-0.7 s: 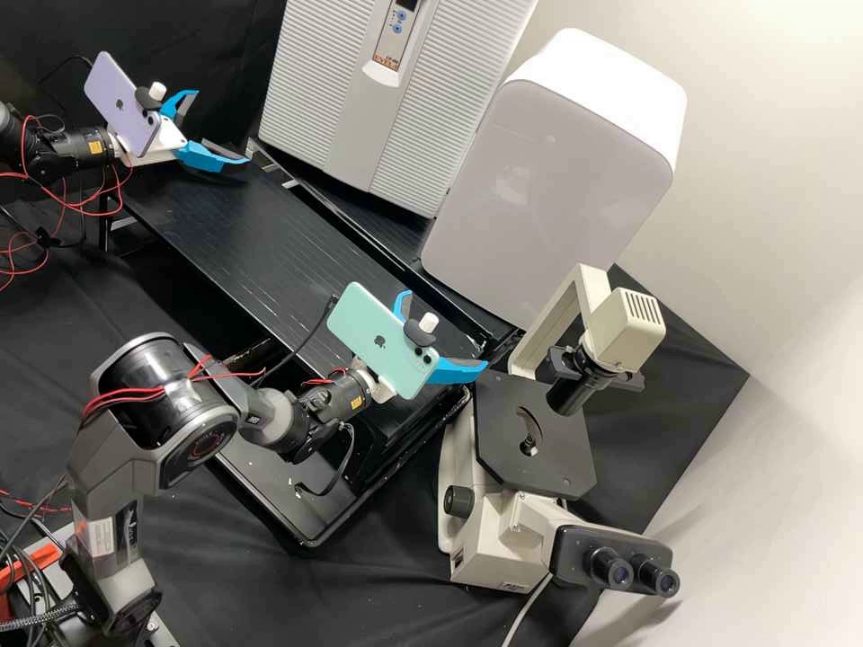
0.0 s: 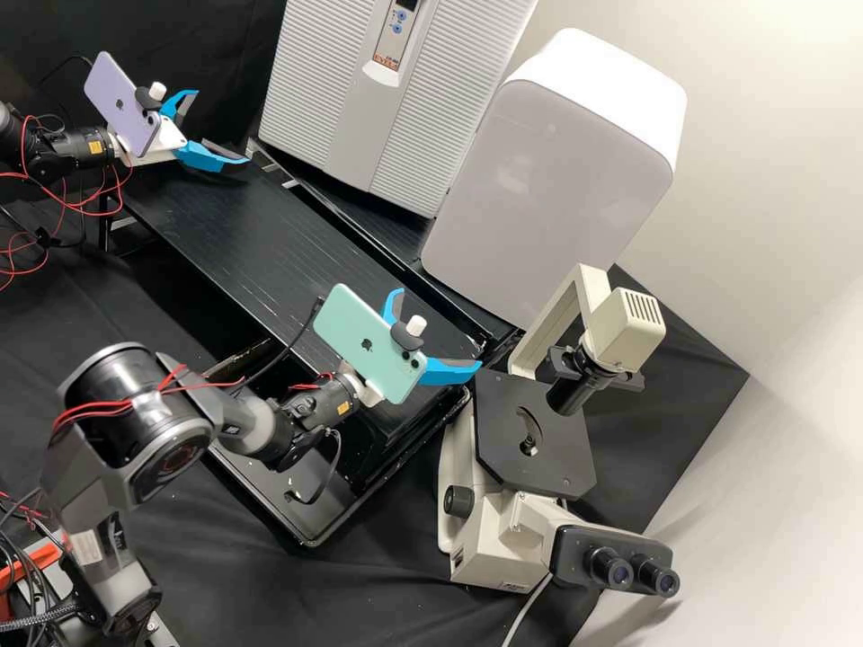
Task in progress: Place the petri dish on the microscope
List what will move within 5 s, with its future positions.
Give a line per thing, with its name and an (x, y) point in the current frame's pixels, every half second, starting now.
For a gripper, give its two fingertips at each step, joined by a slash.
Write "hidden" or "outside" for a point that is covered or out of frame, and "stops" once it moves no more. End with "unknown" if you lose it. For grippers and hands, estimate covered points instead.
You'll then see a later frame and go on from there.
clear round petri dish: hidden hidden hidden (388, 342) (388, 342) (388, 342) (388, 342) (392, 345) (425, 366) (485, 402) (520, 434)
right gripper with blue fingers: (403, 290)/(481, 363) (384, 293)/(464, 362) (365, 296)/(447, 361) (347, 299)/(430, 360) (350, 300)/(433, 361) (354, 301)/(435, 361) (364, 305)/(432, 358) (371, 308)/(436, 361) (407, 325)/(470, 388) (472, 358)/(528, 429) (512, 388)/(562, 465)

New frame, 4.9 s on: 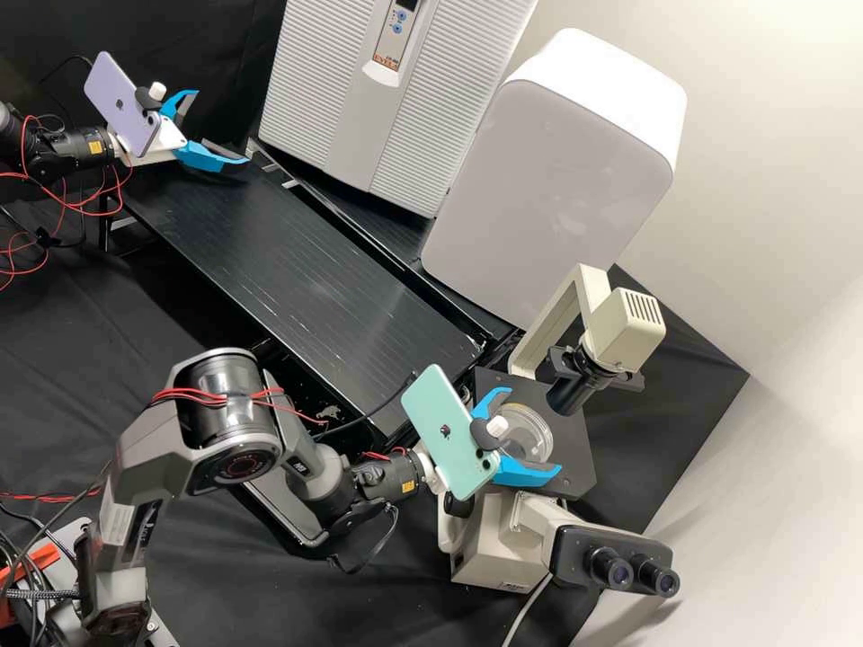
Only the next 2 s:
clear round petri dish: (519, 435) (524, 430) (530, 425) stops
right gripper with blue fingers: (511, 390)/(561, 466) (514, 384)/(567, 462) (516, 378)/(573, 457) (510, 378)/(571, 462) (492, 387)/(556, 480)

